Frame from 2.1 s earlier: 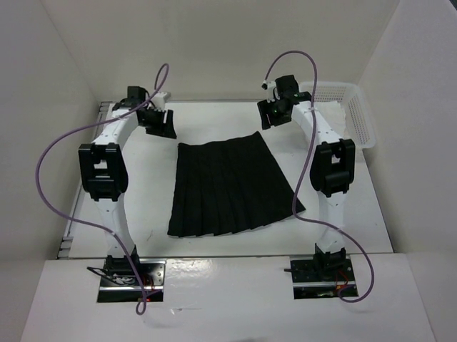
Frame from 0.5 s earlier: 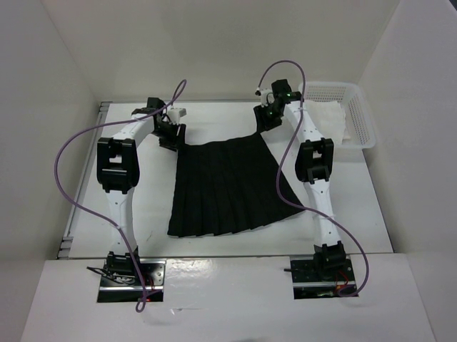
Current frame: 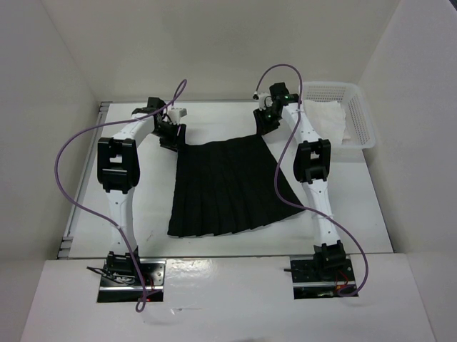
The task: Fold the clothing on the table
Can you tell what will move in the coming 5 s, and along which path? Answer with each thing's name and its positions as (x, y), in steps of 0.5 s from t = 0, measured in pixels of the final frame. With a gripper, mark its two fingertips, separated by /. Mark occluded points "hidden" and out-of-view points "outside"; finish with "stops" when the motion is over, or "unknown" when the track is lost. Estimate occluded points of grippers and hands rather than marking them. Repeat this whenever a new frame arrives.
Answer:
black pleated skirt: (229, 187) (229, 187) (229, 187) (228, 187) (219, 176) (223, 165) (227, 164) (227, 177) (233, 201) (246, 208) (250, 213)
robot's left gripper: (178, 151)/(187, 152) (179, 146)/(187, 147) (179, 148)/(187, 149) (182, 146)/(182, 146) (183, 122)/(183, 122) (185, 124)/(185, 124) (181, 124)/(181, 124) (178, 151)/(178, 151) (181, 174)/(181, 175) (182, 192)/(184, 200) (176, 195)/(178, 204)
robot's right gripper: (257, 136)/(261, 135) (257, 137)/(260, 136) (257, 137)/(259, 136) (258, 137)/(258, 137) (258, 135)/(258, 135) (260, 118)/(260, 118) (263, 109)/(263, 109) (266, 124)/(266, 124) (275, 155)/(275, 155) (287, 174)/(287, 174) (283, 225)/(285, 215)

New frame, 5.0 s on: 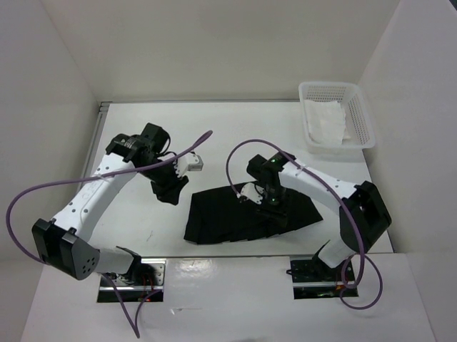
black pleated skirt: (250, 213) (250, 213) (250, 213) (251, 211) (246, 200) (236, 182) (228, 172) (221, 165) stops
robot's left gripper: (175, 195)/(178, 204) (157, 183)/(171, 201) (131, 175)/(154, 183) (125, 171)/(149, 176) (124, 169)/(147, 173) (123, 166)/(147, 170) (123, 166)/(146, 170) (124, 167)/(147, 171) (129, 165)/(151, 168) (144, 166)/(164, 169) (152, 158)/(171, 160)
robot's right gripper: (284, 226)/(286, 214) (262, 219)/(272, 200) (250, 218)/(264, 203) (250, 218)/(265, 203) (247, 208)/(263, 195) (230, 188)/(246, 176) (219, 179)/(233, 165) (212, 167)/(227, 153) (216, 161)/(231, 147) (272, 172)/(290, 164) (268, 169)/(286, 162)

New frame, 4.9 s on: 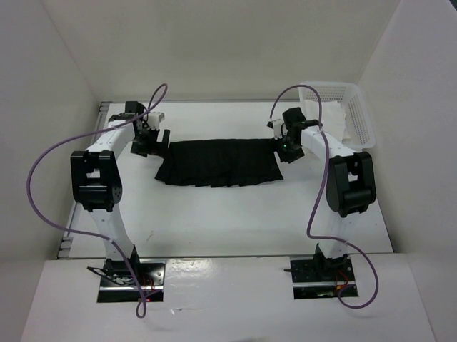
robot's left gripper: (149, 156)/(168, 159) (158, 160)/(176, 162) (167, 156)/(182, 158) (168, 157)/(180, 159) (168, 158)/(175, 159) (170, 159)/(174, 160) stops
robot's right gripper: (270, 169)/(288, 162) (266, 167)/(283, 161) (267, 166)/(284, 161) (267, 166)/(284, 161) (267, 165)/(284, 160) (261, 162)/(277, 159) (261, 159)/(274, 157) (264, 160)/(273, 159) (259, 161)/(269, 160) (262, 163)/(262, 163) (261, 144)/(261, 144)

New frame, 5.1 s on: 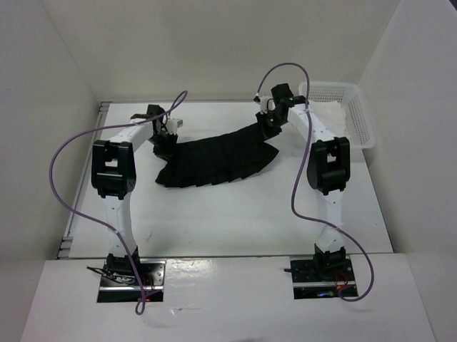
black pleated skirt: (216, 158) (207, 160) (198, 164) (195, 171) (192, 170) (189, 172) stops
robot's left gripper: (172, 163)/(174, 163) (172, 163)/(174, 163) (172, 164)/(174, 164) (171, 166)/(173, 167) (167, 165)/(180, 166) (150, 157)/(167, 157) (119, 167)/(138, 163) (113, 162)/(133, 158) (95, 164)/(121, 161) (89, 170)/(117, 167) (85, 174)/(113, 169)
robot's right gripper: (258, 142)/(258, 142) (236, 131)/(236, 131) (202, 148)/(202, 148) (192, 158)/(192, 158) (187, 155)/(187, 155) (179, 164)/(179, 164) (164, 169)/(171, 157) (192, 152)/(204, 140) (308, 128)/(334, 127) (337, 156)/(365, 161) (336, 158)/(364, 163)

